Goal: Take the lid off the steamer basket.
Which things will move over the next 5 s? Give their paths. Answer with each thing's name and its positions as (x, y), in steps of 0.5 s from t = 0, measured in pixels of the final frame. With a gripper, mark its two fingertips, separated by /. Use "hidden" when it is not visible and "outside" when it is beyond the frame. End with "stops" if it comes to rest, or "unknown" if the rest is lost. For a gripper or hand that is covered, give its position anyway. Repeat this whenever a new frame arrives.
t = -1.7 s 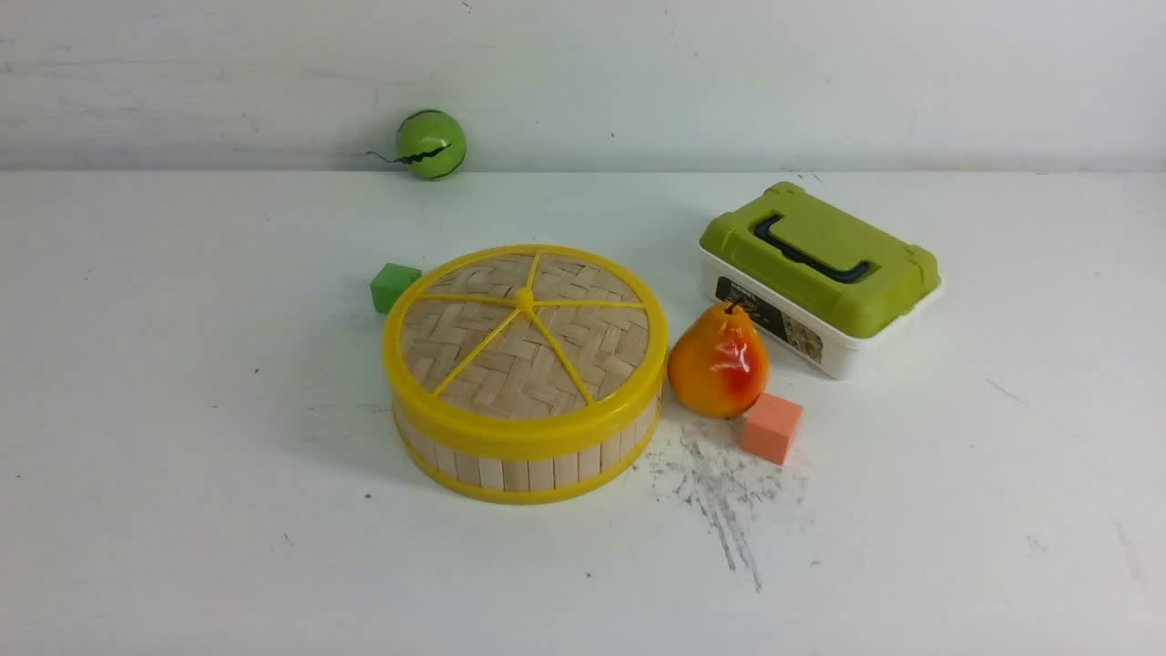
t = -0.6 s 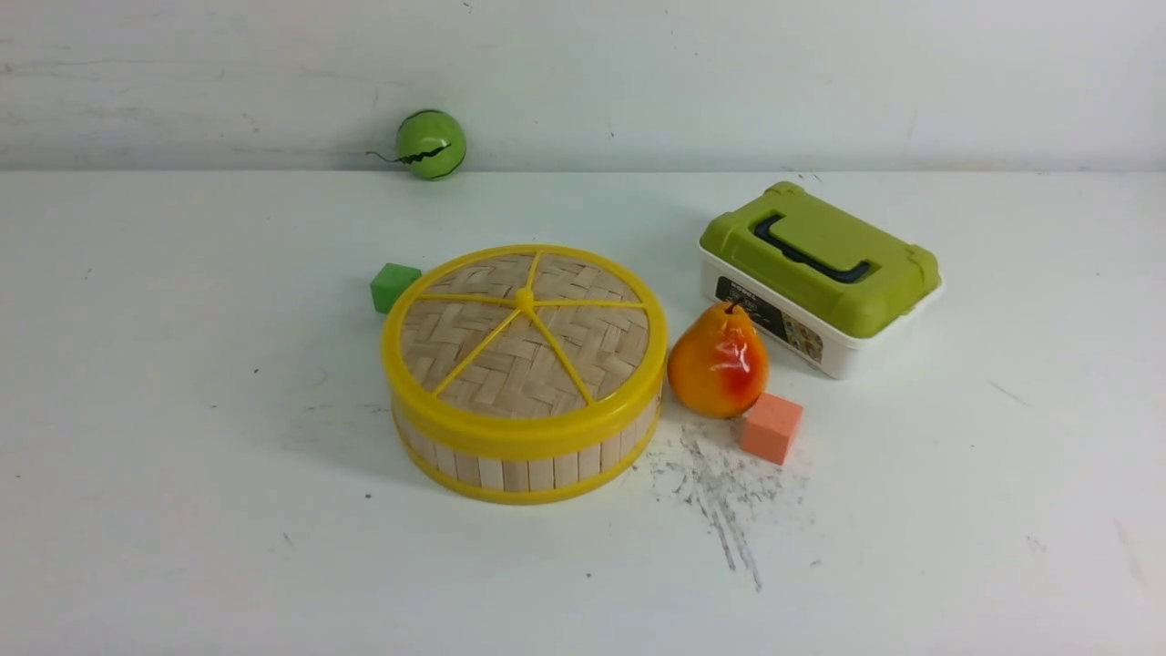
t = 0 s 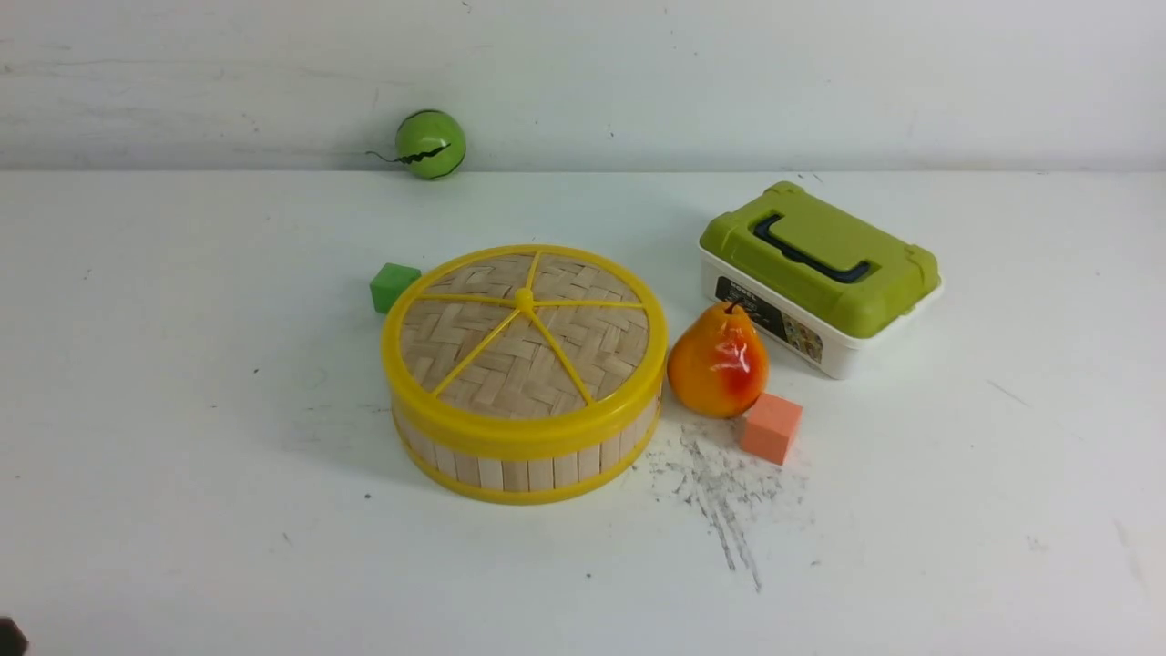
robot's left gripper: outside outside outside (36, 518)/(36, 518) (247, 449)/(247, 449) (450, 325)/(450, 325) (502, 238)/(527, 243) (502, 280)/(550, 293) (514, 296)/(551, 306) (522, 296)/(538, 300) (522, 300)/(537, 304)

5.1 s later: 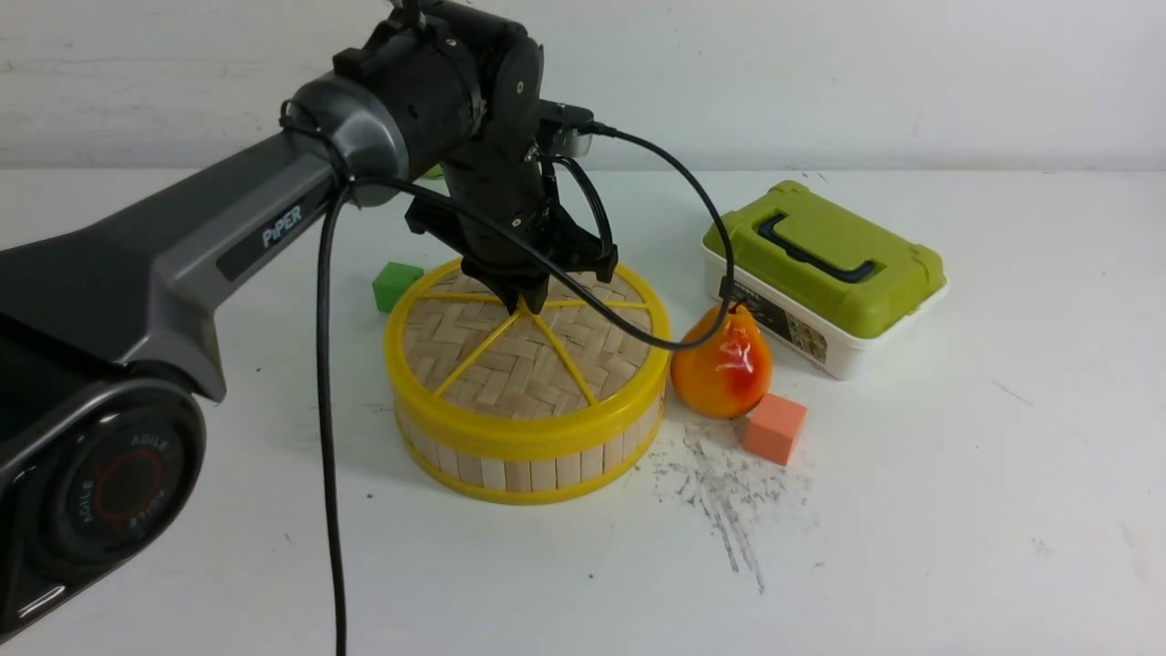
yellow-rimmed woven bamboo steamer lid: (525, 343) (392, 224) (269, 182) (205, 400) (224, 425) stops
robot's left gripper: (522, 301)/(538, 305) (483, 156)/(501, 161) (220, 128)/(241, 131) (196, 371)/(213, 370) (197, 366)/(242, 359) outside outside outside outside outside outside

